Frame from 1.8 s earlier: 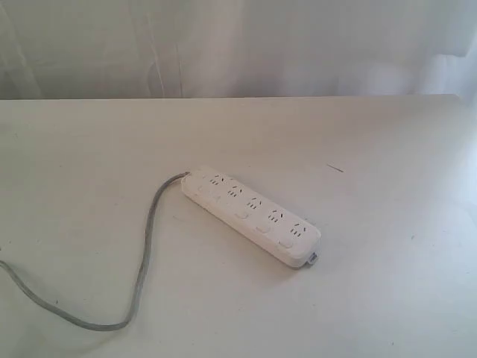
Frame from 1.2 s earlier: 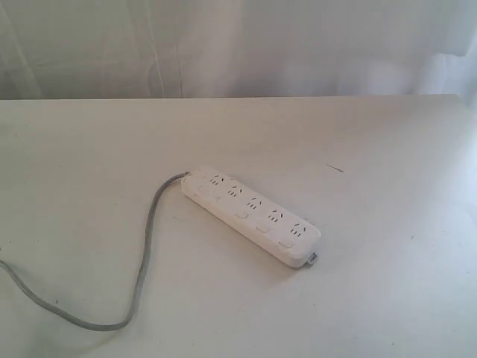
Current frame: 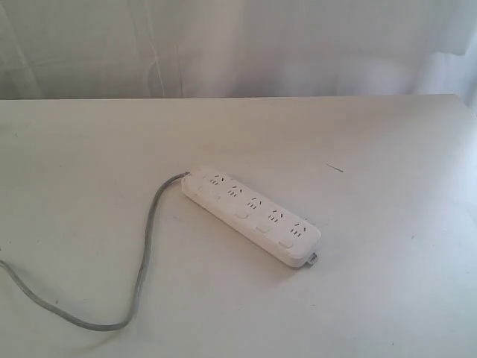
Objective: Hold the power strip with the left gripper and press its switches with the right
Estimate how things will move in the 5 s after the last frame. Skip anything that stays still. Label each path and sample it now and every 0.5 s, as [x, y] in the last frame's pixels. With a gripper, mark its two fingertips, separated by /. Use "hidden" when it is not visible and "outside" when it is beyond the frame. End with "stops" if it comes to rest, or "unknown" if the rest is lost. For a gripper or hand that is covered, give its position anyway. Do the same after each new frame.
robot's left gripper: outside outside outside [5, 168]/[6, 174] [42, 147]/[43, 151] [36, 124]/[37, 127] outside outside outside/[1, 101] [51, 181]/[51, 185] [43, 197]/[42, 202]

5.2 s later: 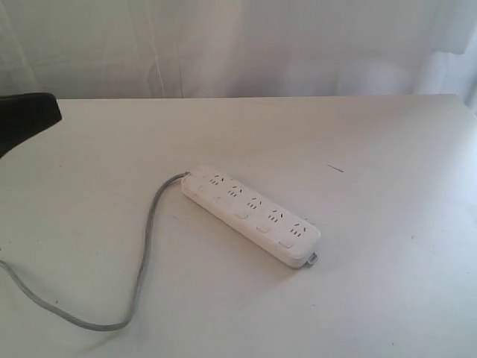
robot's left gripper: [42, 139]/[41, 141] [3, 107]/[3, 108] outside outside outside/[0, 46] [124, 128]/[127, 132] [218, 149]/[218, 154] [254, 167]/[253, 171] [192, 87]/[201, 136] [231, 122]/[228, 165] [222, 114]/[218, 175]

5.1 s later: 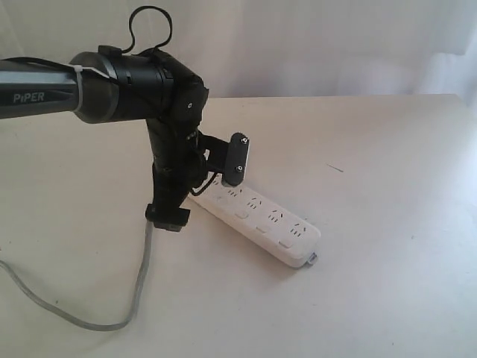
white power strip: [251, 217] [251, 217] [251, 217] [251, 217] [251, 217] [249, 220] [247, 223] [252, 227] [265, 233] [269, 235] [257, 231]
robot's left gripper: [219, 116]/[215, 178] [238, 103]/[233, 166] [273, 105]/[255, 167] [269, 102]/[250, 160] [247, 106]/[230, 160] [250, 126]/[233, 179] [226, 148]/[226, 198] [211, 153]/[215, 194] [234, 160]/[241, 201] [243, 162]/[243, 204] [235, 163]/[240, 204]

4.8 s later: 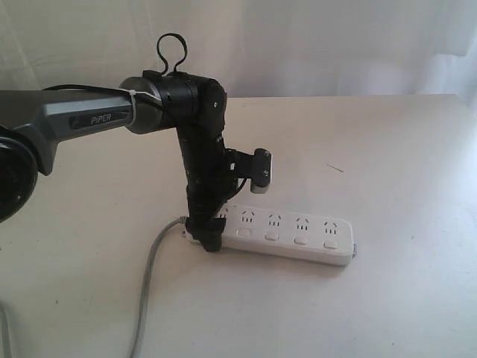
white power strip: [269, 233] [240, 227] [230, 238] [240, 306] [248, 314] [256, 307] [262, 301] [256, 308] [251, 316] [257, 309] [260, 306]
robot's left gripper: [242, 163]/[243, 205] [217, 162]/[221, 204] [203, 165]/[213, 214] [206, 229]/[217, 291] [213, 252]/[215, 320] [224, 229]/[232, 294] [228, 216]/[242, 278] [223, 227]/[230, 292] [221, 237]/[229, 301] [228, 225]/[239, 287] [228, 226]/[239, 289]

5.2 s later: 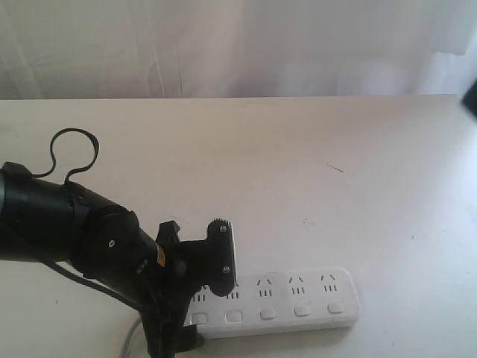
white power strip: [260, 306] [260, 306] [261, 306] [260, 308] [254, 315] [252, 317] [251, 318] [250, 318] [248, 320] [245, 323] [244, 324]
robot's left gripper: [228, 226]/[239, 289] [228, 226]/[239, 289] [229, 225]/[239, 288] [228, 226]/[239, 289] [223, 236]/[229, 300] [221, 238]/[227, 303] [220, 239]/[226, 303] [220, 239]/[227, 303] [219, 239]/[226, 304] [215, 246]/[220, 311] [215, 247]/[220, 312]
robot's right gripper: [444, 86]/[444, 86] [357, 161]/[357, 161] [338, 135]/[338, 135] [220, 229]/[220, 229] [258, 265]/[258, 265] [283, 287]/[283, 286] [291, 284]/[291, 284] [283, 299]/[283, 299] [257, 322]/[257, 322] [239, 322]/[239, 322] [242, 335]/[242, 335]

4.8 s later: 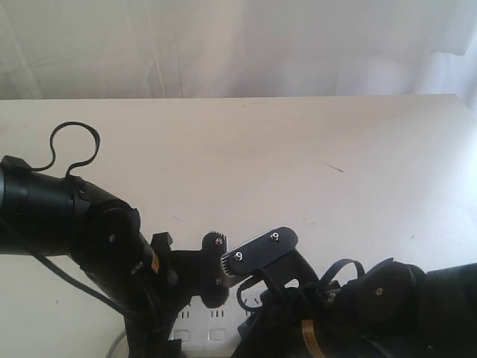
robot's right gripper: [244, 334]/[244, 334] [242, 334]/[242, 334] [255, 335]/[255, 335] [251, 285]/[251, 285] [282, 300]/[282, 299] [286, 313]/[286, 313] [276, 328]/[276, 328] [273, 334]/[273, 334] [284, 355]/[284, 355] [272, 314]/[272, 314] [281, 336]/[281, 336]

